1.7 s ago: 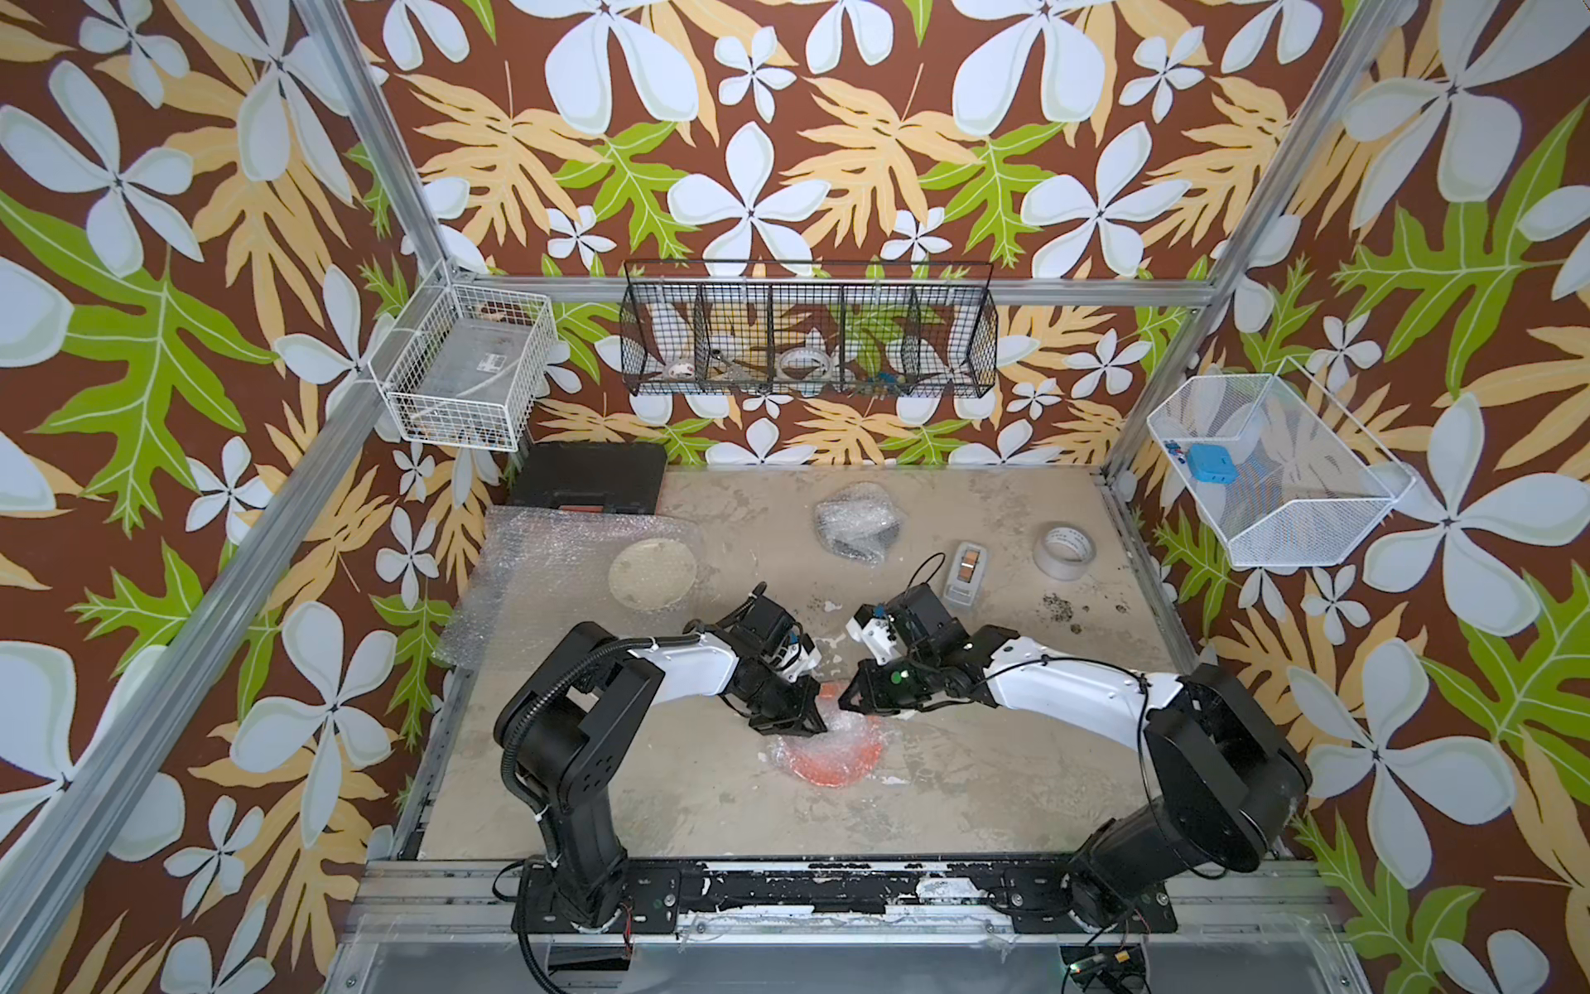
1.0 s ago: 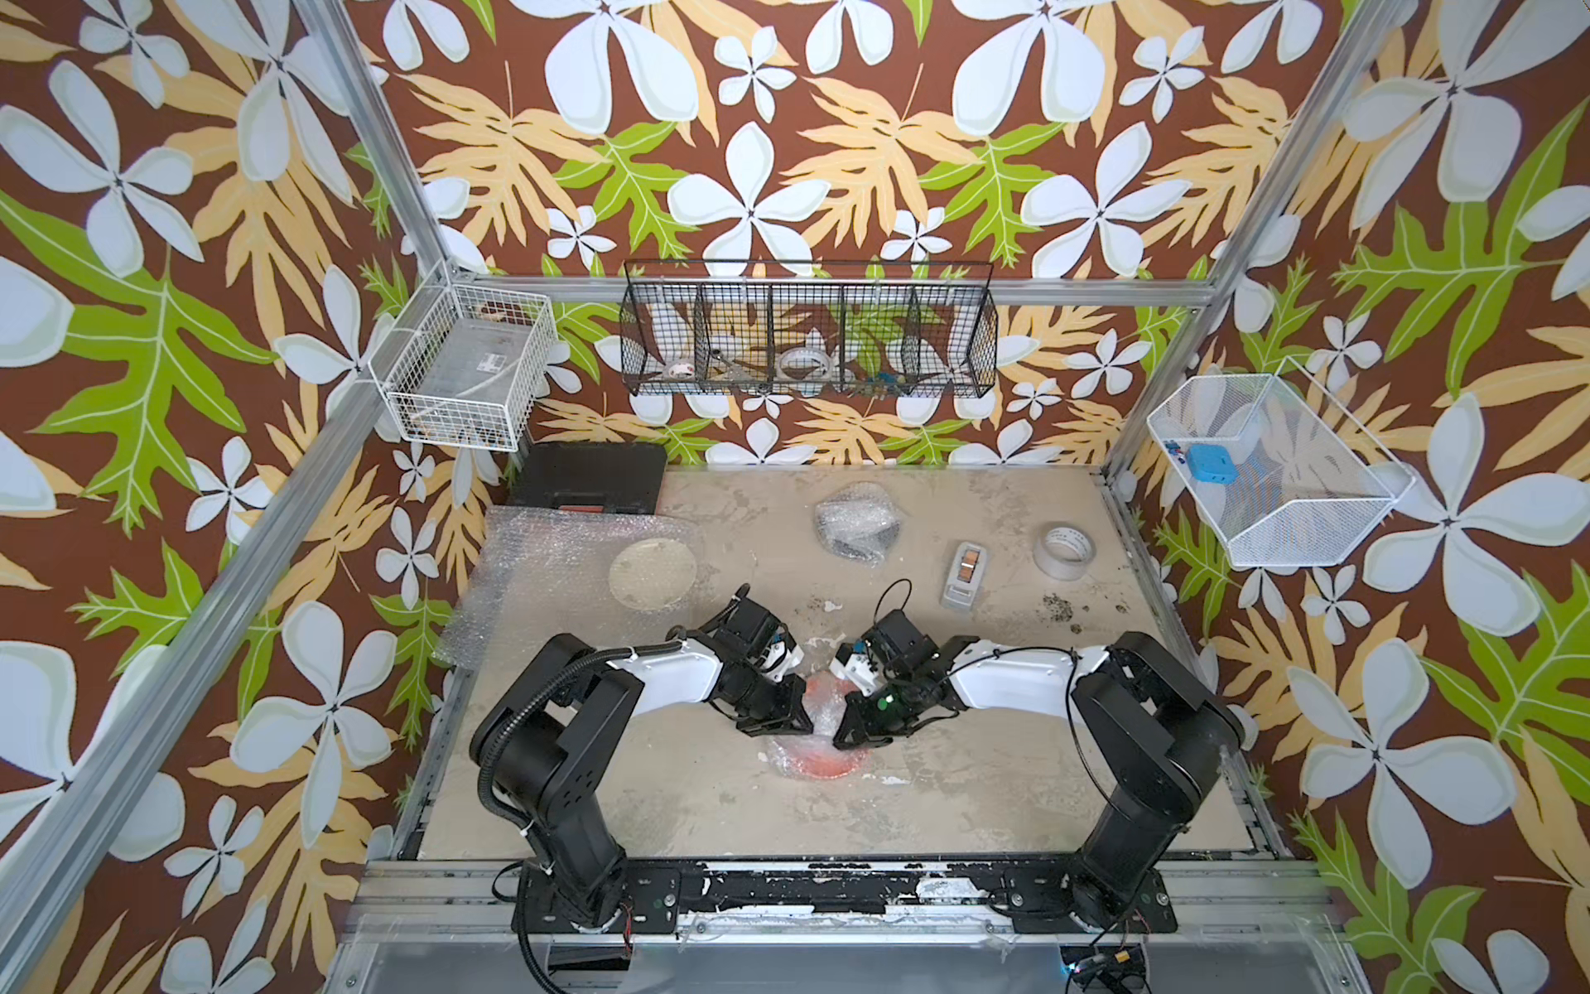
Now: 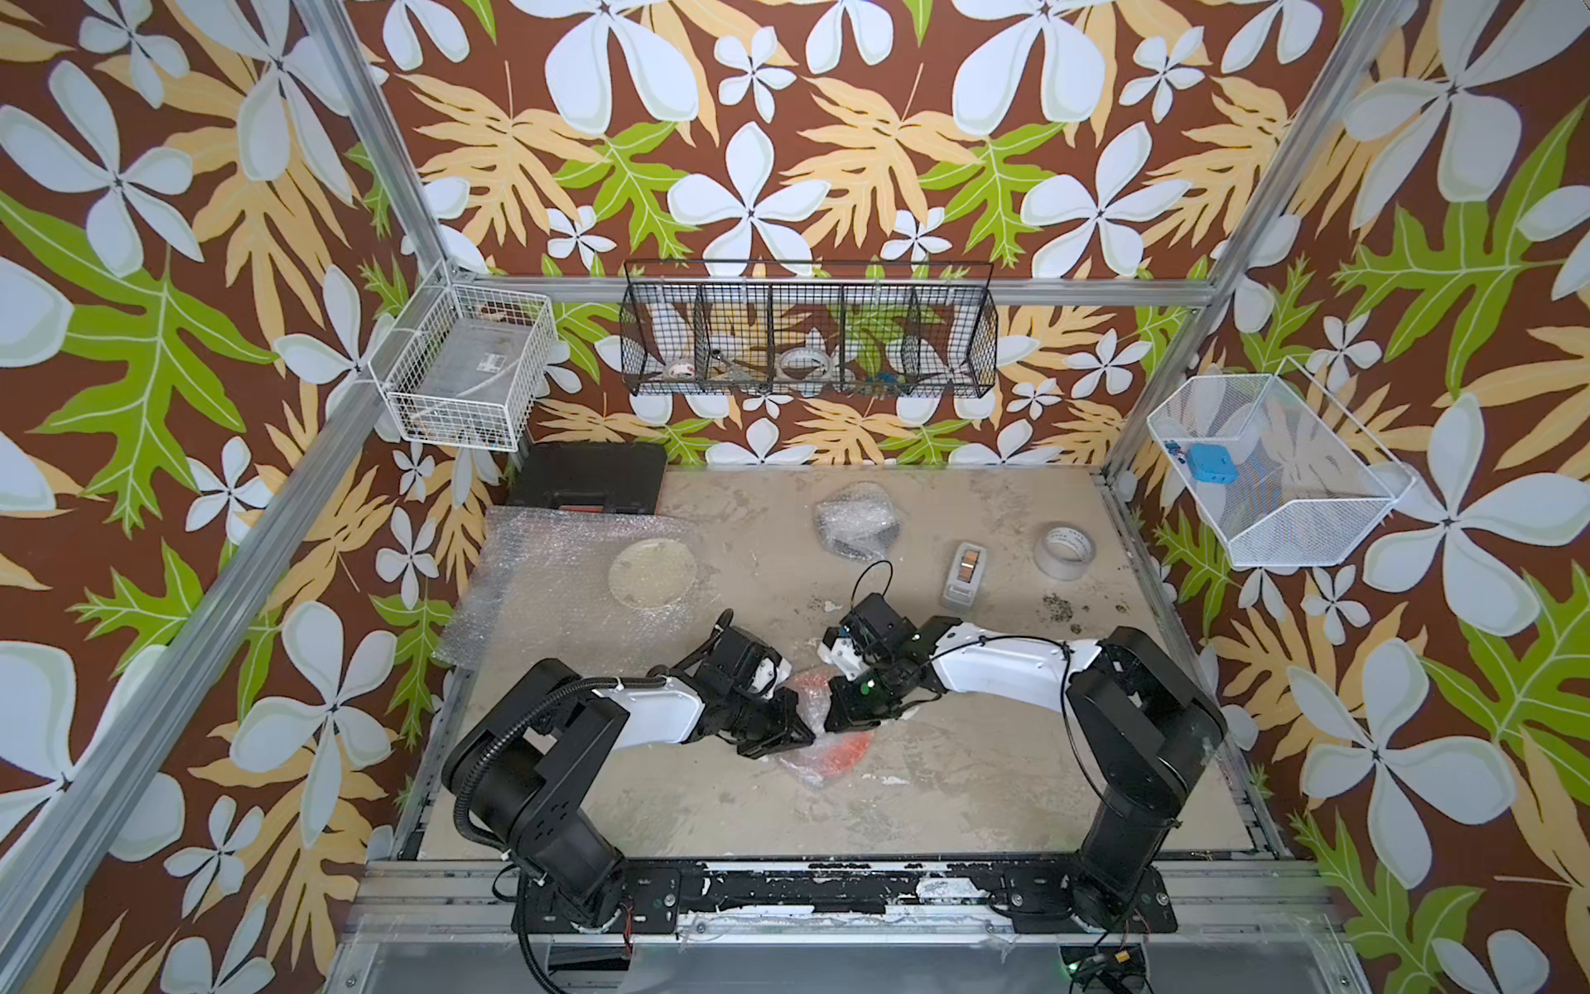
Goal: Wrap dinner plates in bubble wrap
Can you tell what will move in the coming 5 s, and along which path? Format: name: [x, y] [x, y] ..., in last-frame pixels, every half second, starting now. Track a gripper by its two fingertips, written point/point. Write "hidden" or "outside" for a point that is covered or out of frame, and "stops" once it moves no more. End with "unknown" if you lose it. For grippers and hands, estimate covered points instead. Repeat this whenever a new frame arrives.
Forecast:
robot's left gripper: [812, 743]/[812, 742] [826, 697]/[829, 696] [832, 717]/[833, 717] [826, 715]/[826, 715] stops
robot's right gripper: [827, 729]/[828, 729] [835, 739]/[836, 738] [848, 715]/[851, 714] [848, 756]/[848, 755] [858, 720]/[859, 720] [935, 590]/[949, 598] [966, 568]/[977, 580] [958, 576]/[965, 587] stops

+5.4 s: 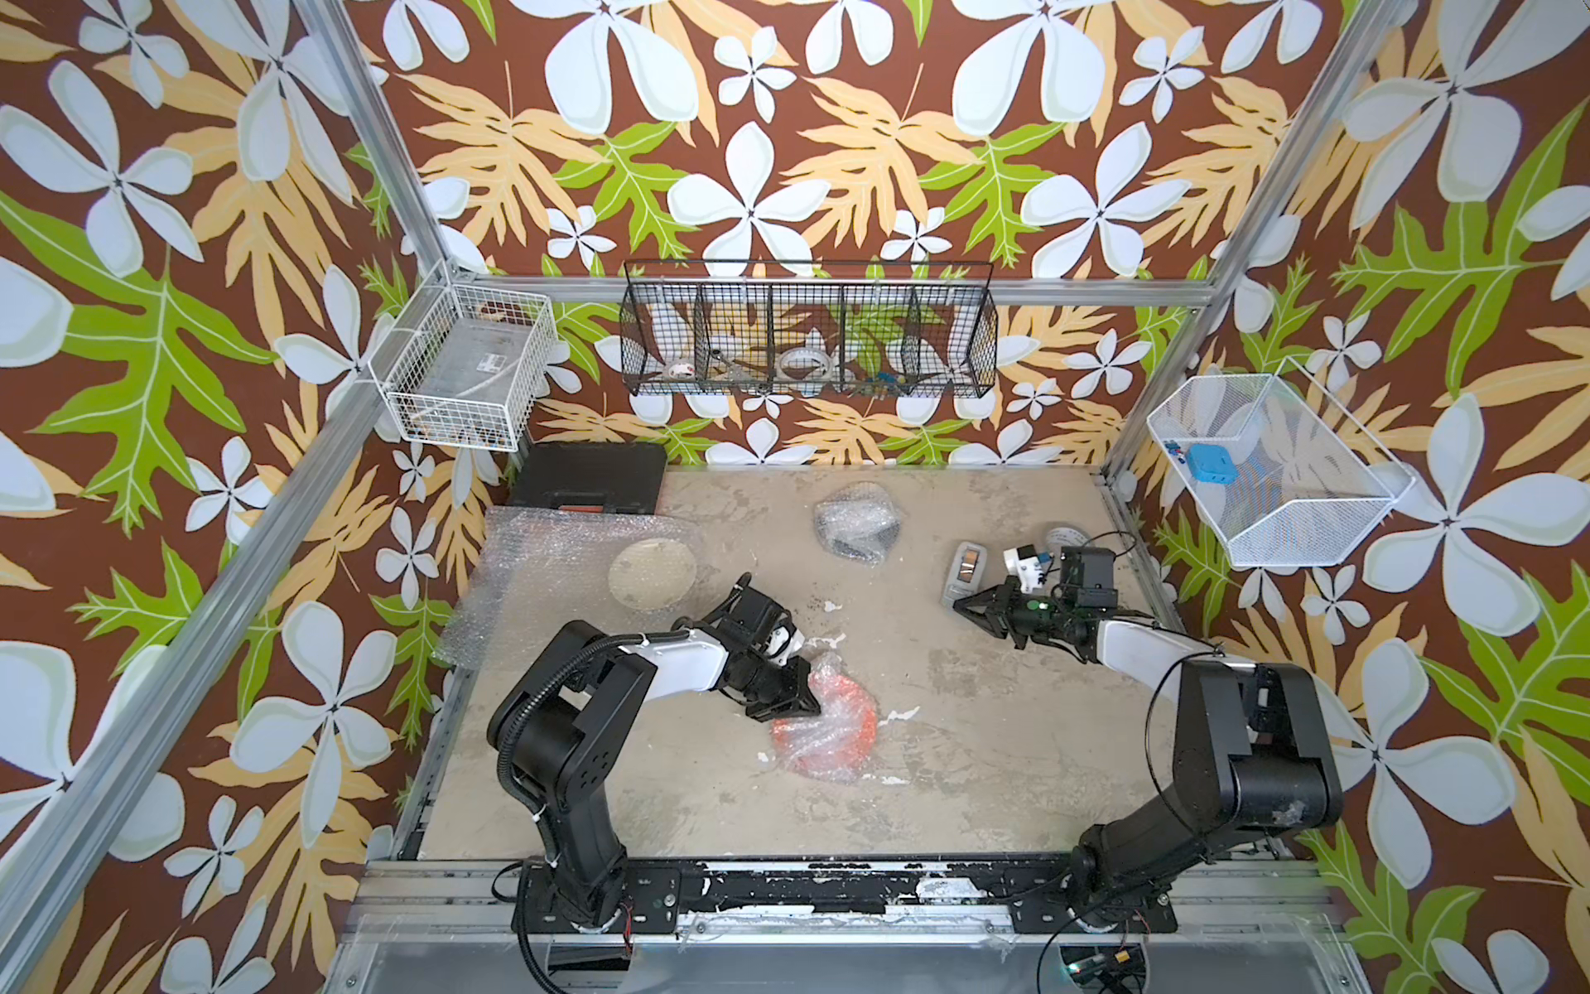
robot's right gripper: [956, 604]/[956, 604] [970, 570]/[977, 583] [958, 574]/[963, 585] [956, 577]/[958, 581] [958, 579]/[959, 579] [957, 582]/[957, 583] [961, 582]/[962, 582] [967, 607]/[967, 608] [973, 550]/[982, 565] [961, 553]/[967, 574] [958, 553]/[962, 574]

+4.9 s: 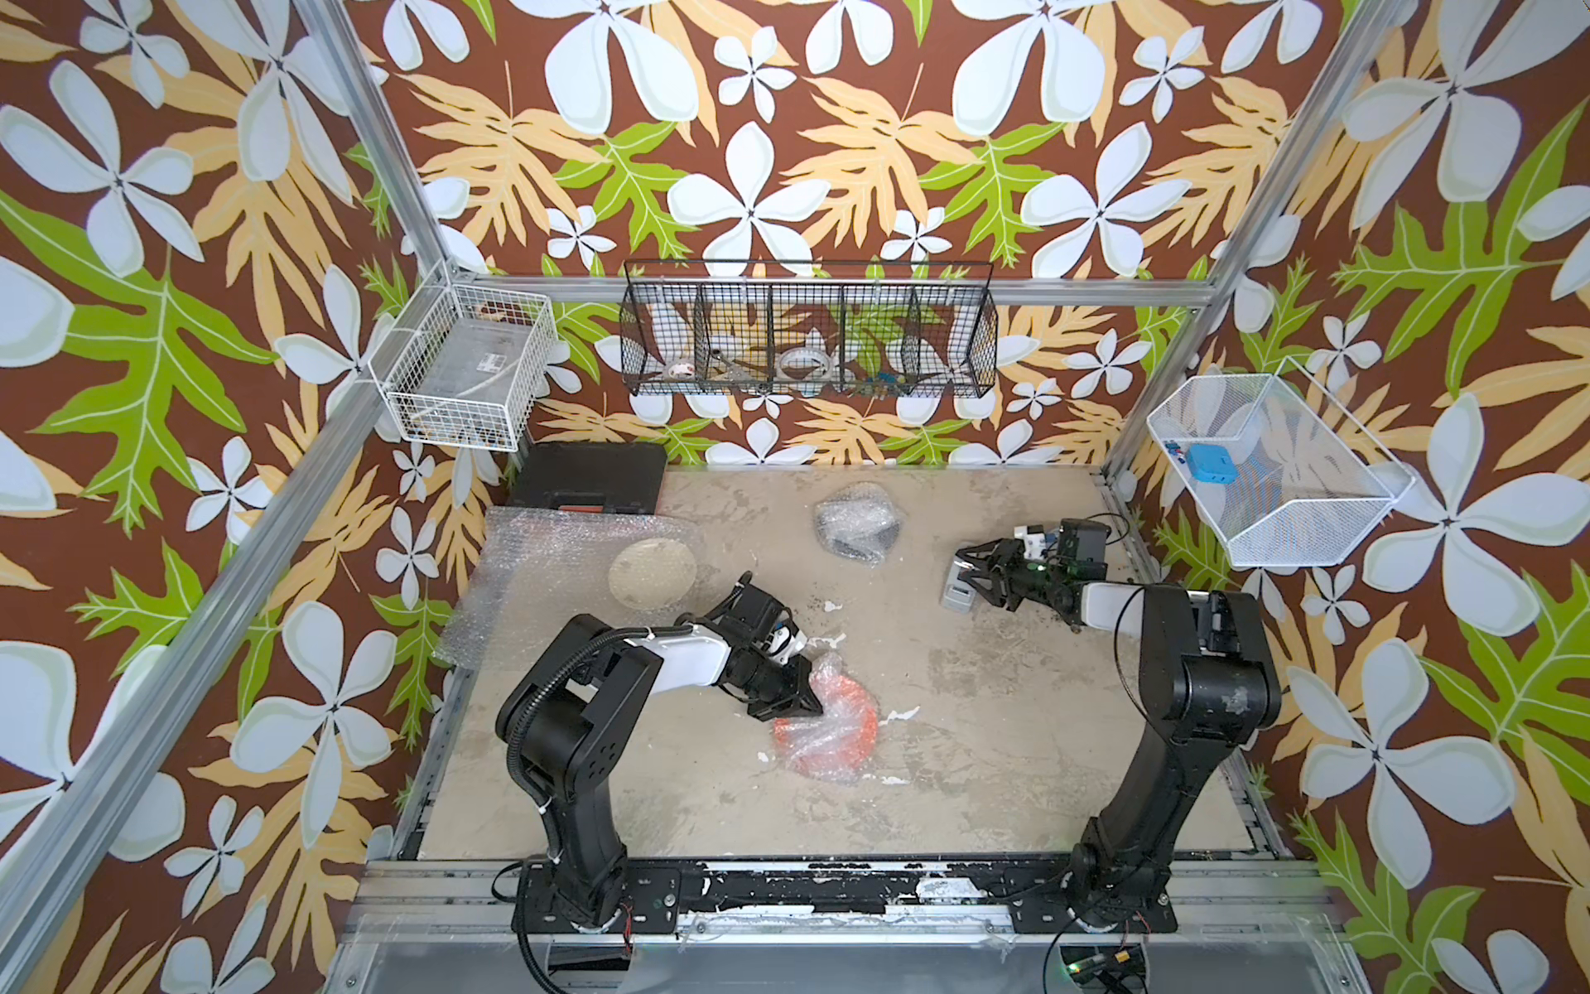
robot's right gripper: [958, 552]/[963, 573] [956, 558]/[960, 578] [957, 566]/[958, 573] [957, 570]/[958, 571] [959, 580]/[960, 581] [940, 629]/[941, 629] [930, 681]/[930, 682] [935, 661]/[942, 675] [963, 596]/[971, 610] [946, 593]/[952, 604] [948, 598]/[951, 603]

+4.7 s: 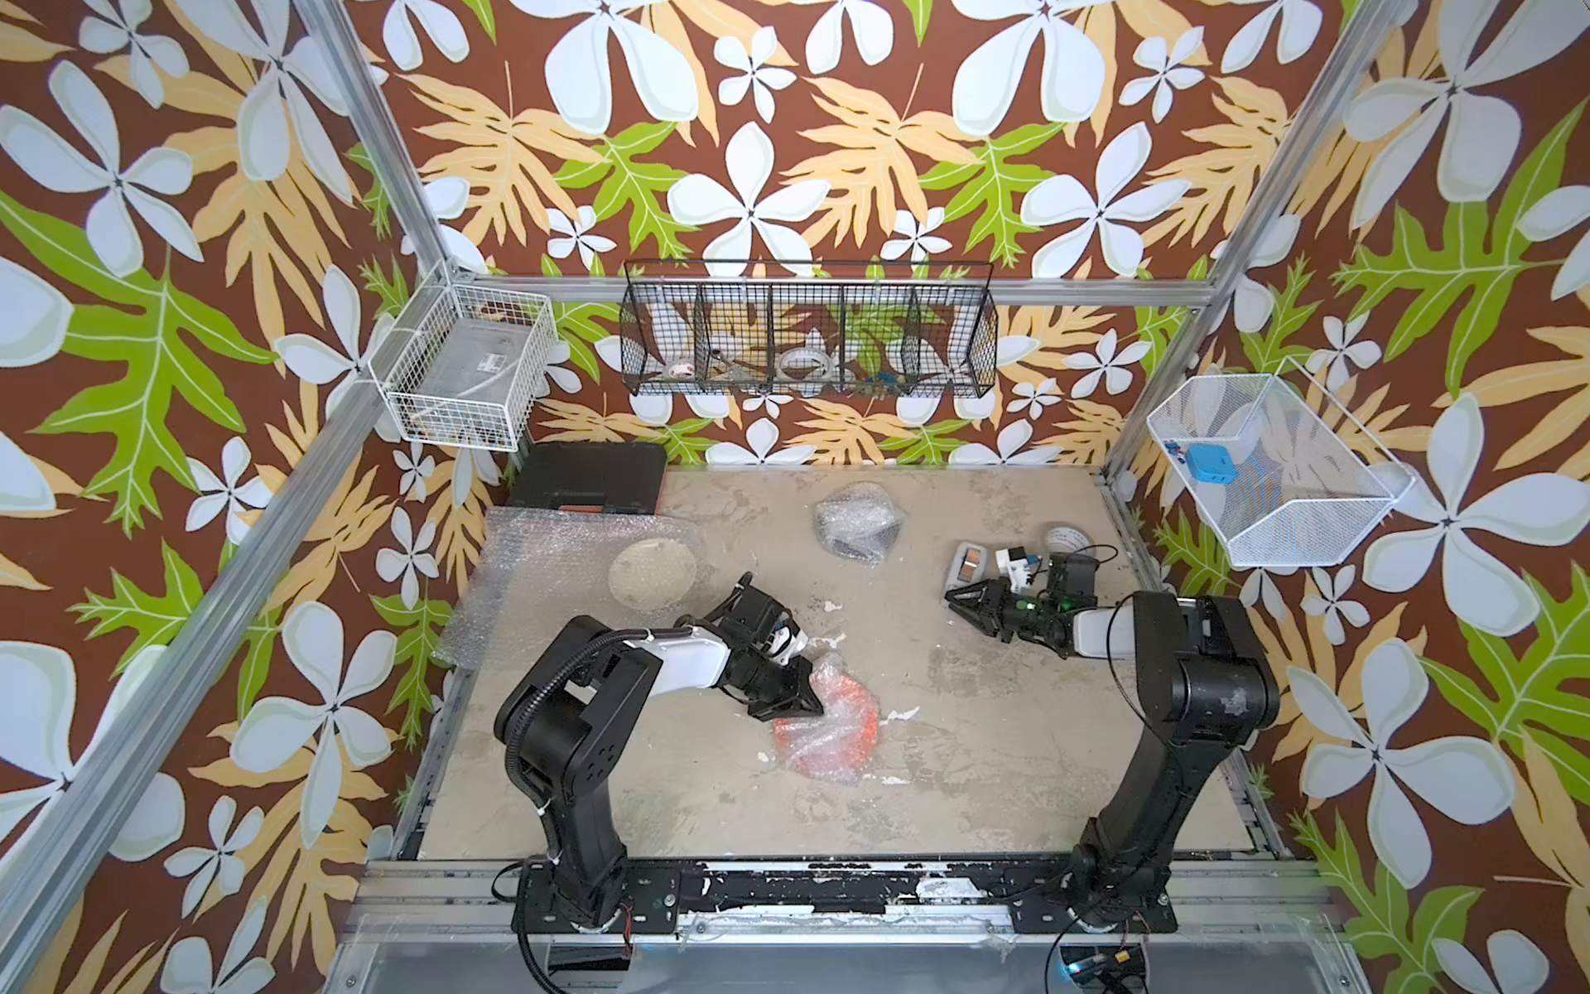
robot's right gripper: [947, 595]/[951, 603] [950, 601]/[951, 603] [951, 605]/[951, 606] [966, 603]/[967, 604] [947, 591]/[948, 592] [888, 672]/[889, 672] [858, 738]/[859, 738] [818, 697]/[819, 697] [821, 676]/[822, 676] [835, 650]/[854, 649] [836, 673]/[837, 673]

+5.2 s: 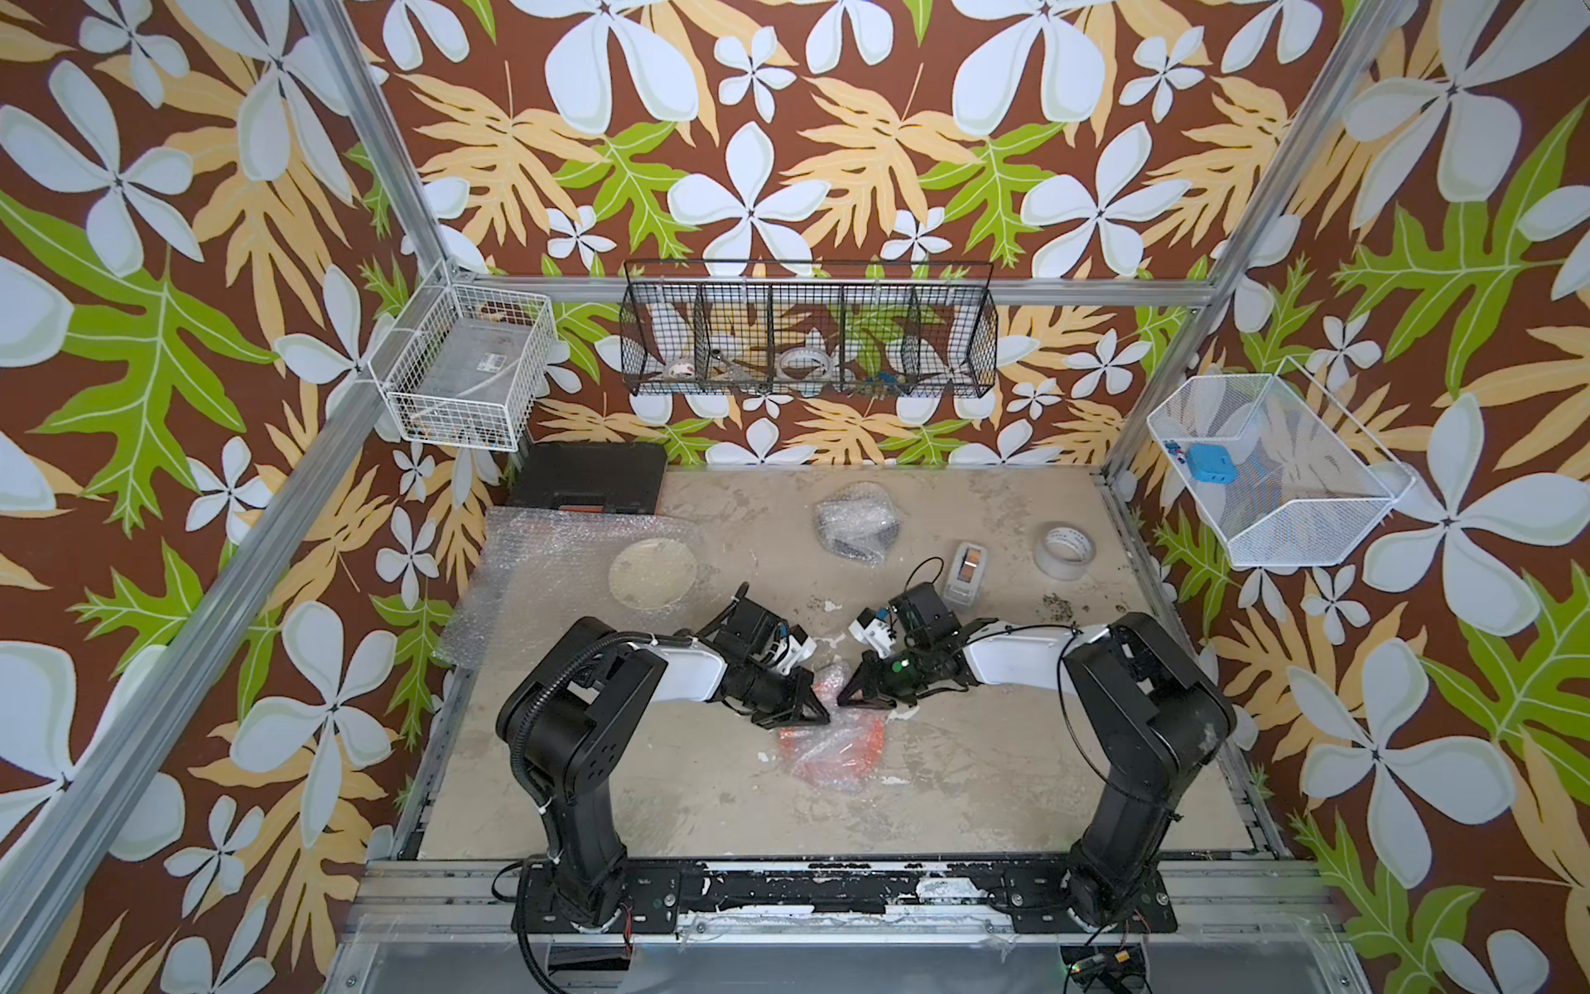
orange plate in bubble wrap: [832, 733] [832, 733] [832, 733] [832, 733] [832, 733] [828, 733] [840, 650] [854, 553] [859, 504] stops
clear bubble wrap sheet: [571, 589] [571, 589] [571, 589] [571, 589] [571, 589] [571, 589] [571, 589] [571, 589] [570, 591] [627, 625] [753, 678]
robot's left gripper: [827, 723]/[827, 722] [827, 722]/[827, 722] [827, 722]/[827, 722] [826, 723]/[826, 723] [824, 722]/[825, 722] [825, 723]/[826, 723] [798, 678]/[822, 673] [696, 593]/[728, 587] [670, 623]/[697, 620] [711, 628]/[711, 628] [923, 707]/[923, 707]
robot's right gripper: [839, 702]/[839, 703] [837, 738]/[838, 738] [843, 763]/[843, 763] [849, 783]/[850, 783] [880, 721]/[894, 726] [859, 734]/[869, 739] [865, 715]/[866, 715] [886, 582]/[886, 582] [885, 508]/[886, 510] [901, 490]/[913, 505] [931, 504]/[945, 518]

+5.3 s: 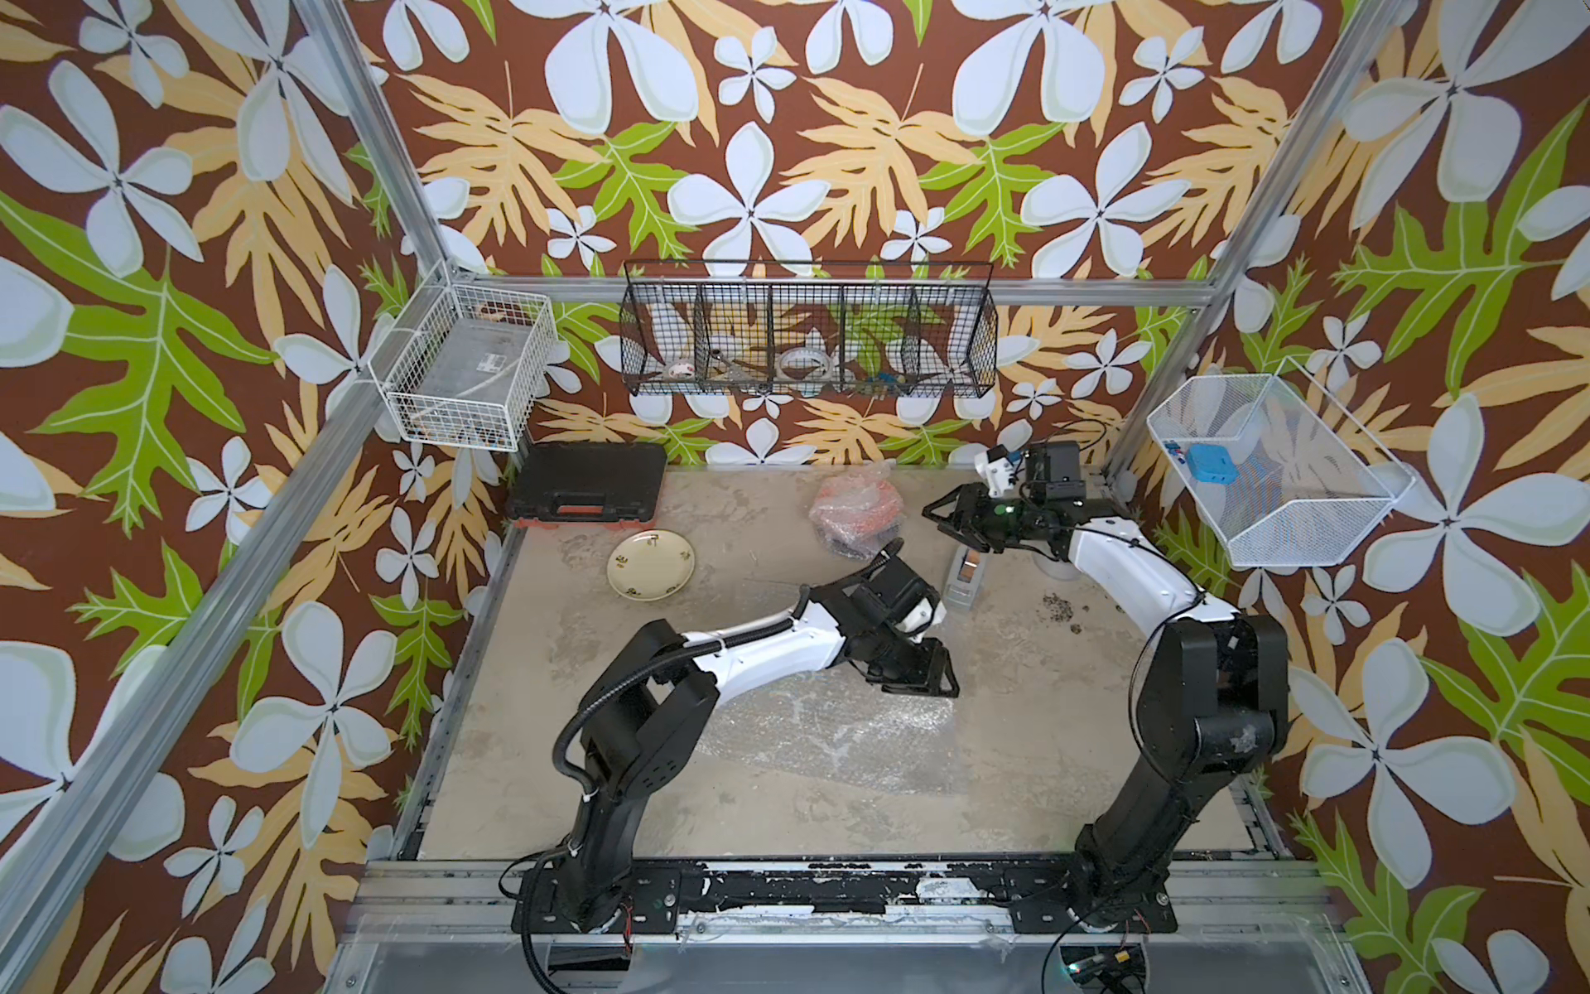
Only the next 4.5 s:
cream patterned plate: [651, 564] [651, 564] [651, 564] [651, 564] [660, 548] [746, 611] [819, 685] [832, 702] stops
robot's left gripper: [931, 689]/[957, 690] [750, 713]/[770, 709] [732, 693]/[756, 686] [684, 662]/[711, 652] [675, 655]/[703, 644] [685, 629]/[711, 619] [742, 669]/[761, 664] [742, 700]/[760, 695] [736, 734]/[757, 726] [728, 703]/[750, 694]
robot's right gripper: [921, 511]/[935, 525] [783, 524]/[798, 532] [704, 545]/[718, 553] [681, 569]/[692, 577] [687, 565]/[688, 566] [783, 577]/[784, 577] [877, 698]/[878, 698] [843, 711]/[858, 697] [865, 806]/[863, 779] [858, 797]/[857, 795]

